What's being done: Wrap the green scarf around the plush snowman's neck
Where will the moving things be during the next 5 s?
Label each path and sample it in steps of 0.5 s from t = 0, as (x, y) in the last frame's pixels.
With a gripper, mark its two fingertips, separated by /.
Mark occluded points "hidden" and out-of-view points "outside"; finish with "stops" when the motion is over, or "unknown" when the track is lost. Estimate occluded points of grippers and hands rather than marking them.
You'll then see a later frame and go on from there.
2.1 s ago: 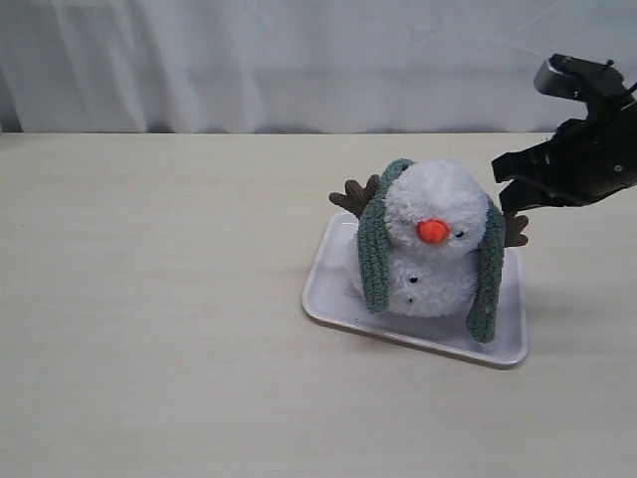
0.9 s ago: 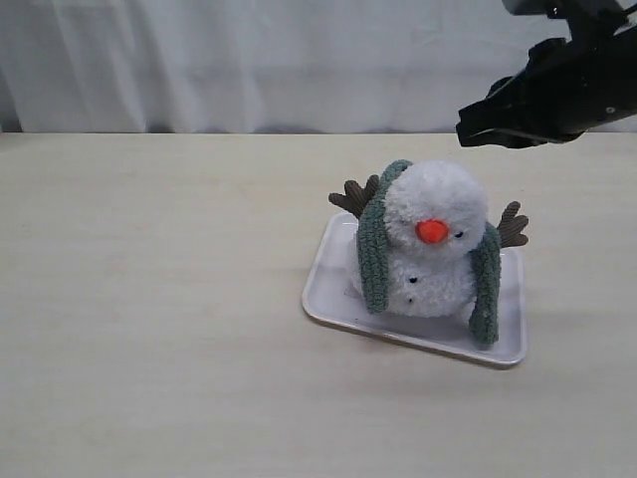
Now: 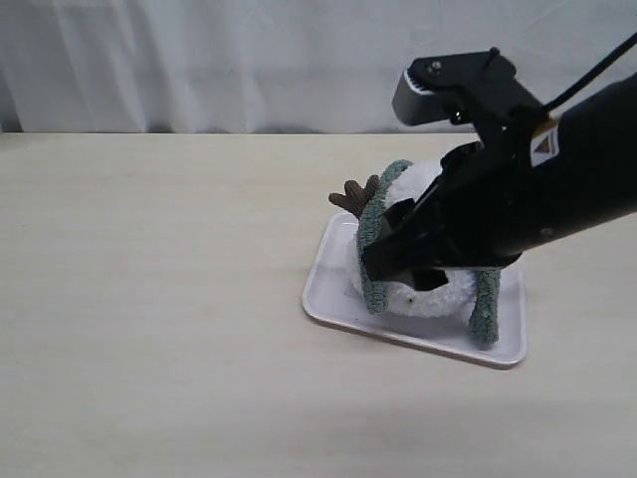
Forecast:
robot's right gripper: (368, 266)/(423, 243) (341, 306)/(397, 286) (348, 290)/(407, 284) (344, 296)/(402, 291) (343, 295)/(399, 293) (343, 293)/(395, 293) (349, 287)/(385, 288) (368, 299)/(373, 299) (371, 294)/(376, 294) (363, 332)/(368, 331) (366, 354)/(371, 353)

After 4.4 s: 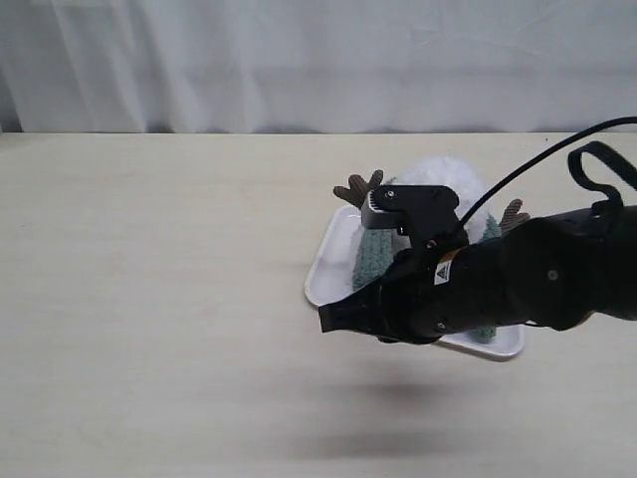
green scarf: (424, 257) (424, 262) (423, 267) (423, 271) (424, 273) (424, 274) (424, 269) (425, 269) (425, 269) (424, 267) (419, 266)
robot's right gripper: (360, 319)/(365, 318) (366, 352)/(370, 351) (368, 367)/(373, 366) (369, 358)/(373, 356) (381, 369)/(385, 366) (374, 377)/(397, 360) (379, 338)/(425, 318) (461, 267)/(537, 258) (450, 290)/(515, 281) (474, 302)/(483, 300) (464, 294)/(469, 293)

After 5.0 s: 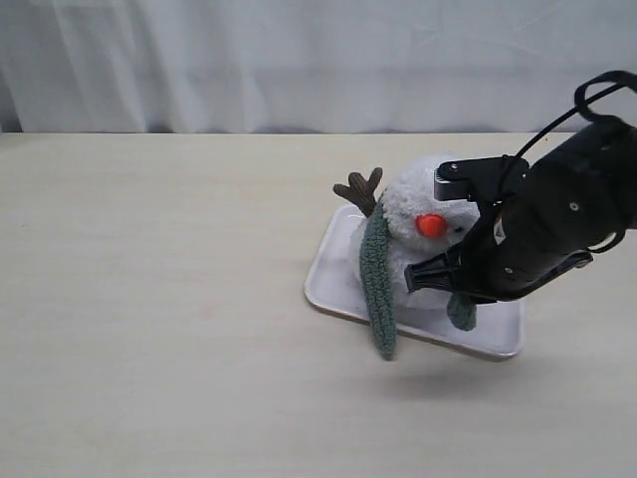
green scarf: (419, 266) (413, 267) (407, 269) (402, 270) stops
robot's right gripper: (464, 294)/(469, 293) (419, 321)/(423, 321) (400, 326)/(404, 327) (387, 343)/(438, 337) (475, 372)/(507, 367) (543, 336)/(571, 344) (562, 316)/(579, 323) (529, 304)/(565, 319) (509, 329)/(544, 345) (499, 315)/(532, 332) (496, 323)/(529, 339)

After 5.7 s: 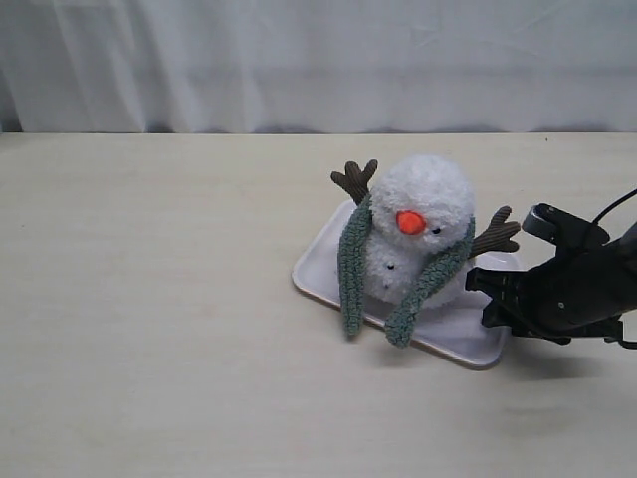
green scarf: (399, 271) (395, 268) (393, 270) (399, 296) (395, 294) (392, 293) stops
white plush snowman: (420, 232) (415, 229) (409, 231) (396, 258) (393, 256) stops
white rectangular tray: (412, 279) (408, 276) (402, 278) (392, 303) (390, 301) (387, 299) stops
robot's right gripper: (484, 322)/(514, 334) (485, 328)/(510, 334) (482, 317)/(502, 318) (490, 316)/(500, 317) (483, 312)/(500, 315) (466, 306)/(498, 313) (493, 279)/(528, 282) (551, 180)/(593, 180) outside outside outside

